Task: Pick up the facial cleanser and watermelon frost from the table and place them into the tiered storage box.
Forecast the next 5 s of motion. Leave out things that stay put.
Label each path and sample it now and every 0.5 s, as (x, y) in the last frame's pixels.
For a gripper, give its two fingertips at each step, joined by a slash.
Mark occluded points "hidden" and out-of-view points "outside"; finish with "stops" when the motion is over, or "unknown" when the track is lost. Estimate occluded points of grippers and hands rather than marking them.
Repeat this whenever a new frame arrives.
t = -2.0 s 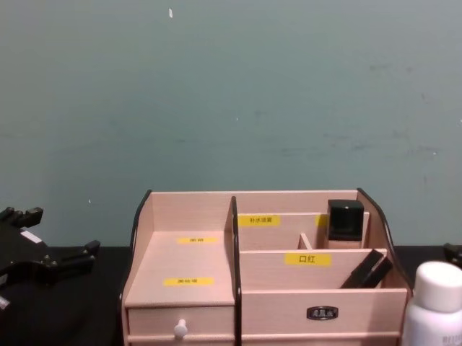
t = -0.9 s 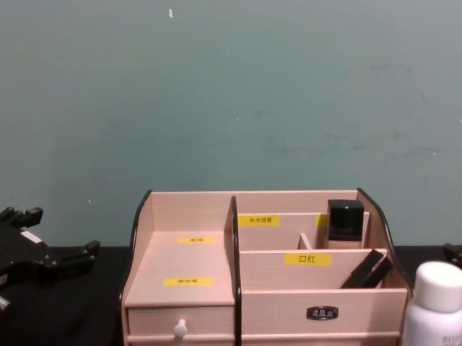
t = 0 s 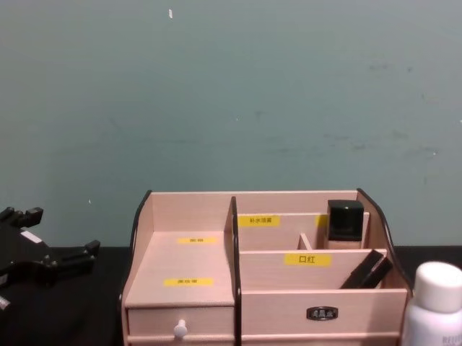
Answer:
robot's right gripper: outside outside outside outside outside outside outside outside/(449, 331) outside/(429, 325) outside/(424, 325) outside/(418, 329)

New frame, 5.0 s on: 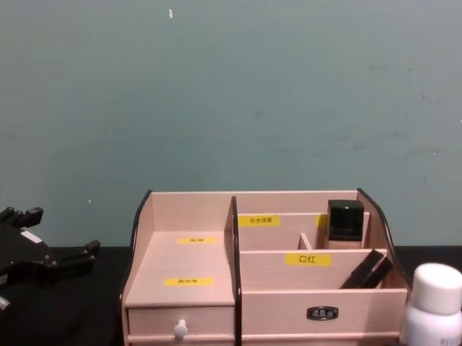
white spray bottle: (432, 342) (434, 336) (424, 274) (360, 190) (316, 167) (302, 167) (291, 173) (282, 185) (287, 208) (287, 213) (282, 217)
robot's right gripper: outside/(418, 329) (396, 338)/(423, 318) (381, 264)/(408, 247) (314, 179)/(344, 166) (278, 166)/(308, 155) (273, 162)/(301, 153) (262, 170)/(290, 160) (255, 183)/(282, 174) (260, 206)/(286, 196) (259, 214)/(285, 204) (257, 200)/(300, 183)

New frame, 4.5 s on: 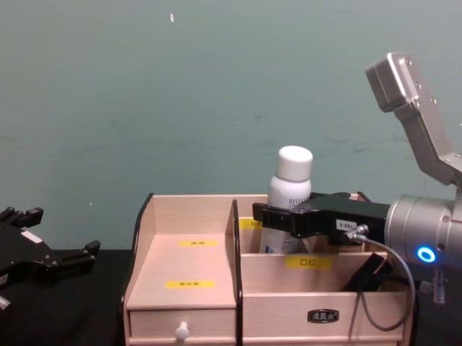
white spray bottle: (287, 213) (282, 217) (276, 222) stops
robot's right gripper: (259, 214)/(285, 204) (257, 200)/(300, 183) (262, 164)/(308, 147) (285, 163)/(331, 140) (338, 239)/(383, 206) outside/(402, 319) outside outside outside outside outside

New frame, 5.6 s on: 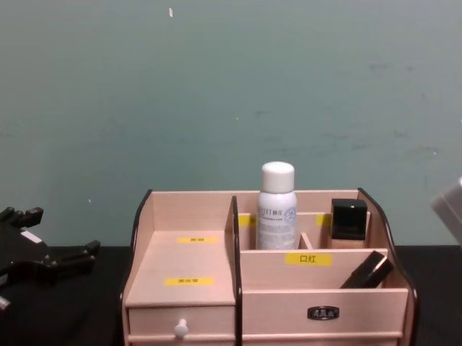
clear cream jar with blue lid: hidden hidden hidden hidden (288, 322) (235, 274) (196, 253) (192, 246) (191, 246) (190, 252) (190, 252)
robot's right gripper: outside outside outside outside (267, 317)/(301, 284) (199, 245)/(236, 221) (168, 240)/(206, 218) (166, 232)/(203, 212) (169, 234)/(205, 214) (166, 236)/(210, 212) (165, 227)/(214, 201)

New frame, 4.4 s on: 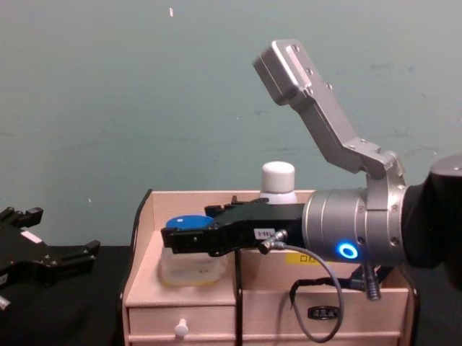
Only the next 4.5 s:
robot's right gripper: (168, 235)/(208, 213) (164, 235)/(213, 208) (194, 192)/(243, 167) (292, 170)/(340, 146) (385, 168)/(436, 150) (440, 184)/outside (427, 204)/outside stops

